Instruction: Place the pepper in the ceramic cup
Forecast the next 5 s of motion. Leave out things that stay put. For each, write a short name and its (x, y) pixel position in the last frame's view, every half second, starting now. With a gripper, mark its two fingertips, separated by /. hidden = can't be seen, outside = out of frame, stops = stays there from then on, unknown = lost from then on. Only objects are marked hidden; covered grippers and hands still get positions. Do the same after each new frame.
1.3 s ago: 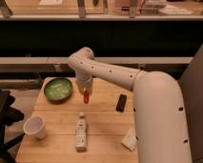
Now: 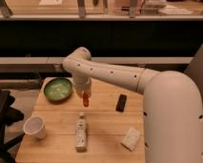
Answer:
red pepper: (86, 99) (82, 102) (80, 105) (74, 107) (72, 111) (65, 114) (57, 116) (50, 119) (47, 120) (46, 120) (45, 121)
robot's right gripper: (87, 99)/(85, 99) (84, 103)/(83, 103) (81, 103)/(79, 104) (75, 105)/(73, 106) (73, 109)/(71, 109) (65, 112)/(63, 112) (57, 114)/(55, 115) (52, 116)/(51, 117) (48, 118)/(46, 119) (45, 119)/(44, 120) (45, 119)/(43, 119)

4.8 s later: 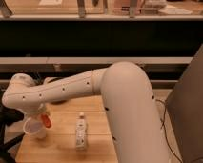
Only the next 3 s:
red pepper: (46, 121) (45, 120) (45, 119) (43, 117) (42, 116) (41, 115) (42, 114)
robot's right gripper: (46, 119)/(44, 120) (44, 118)/(42, 119) (51, 113)/(35, 121) (49, 113)/(38, 118) (48, 112)/(36, 117) (46, 112)/(38, 115) (50, 109)/(34, 116)

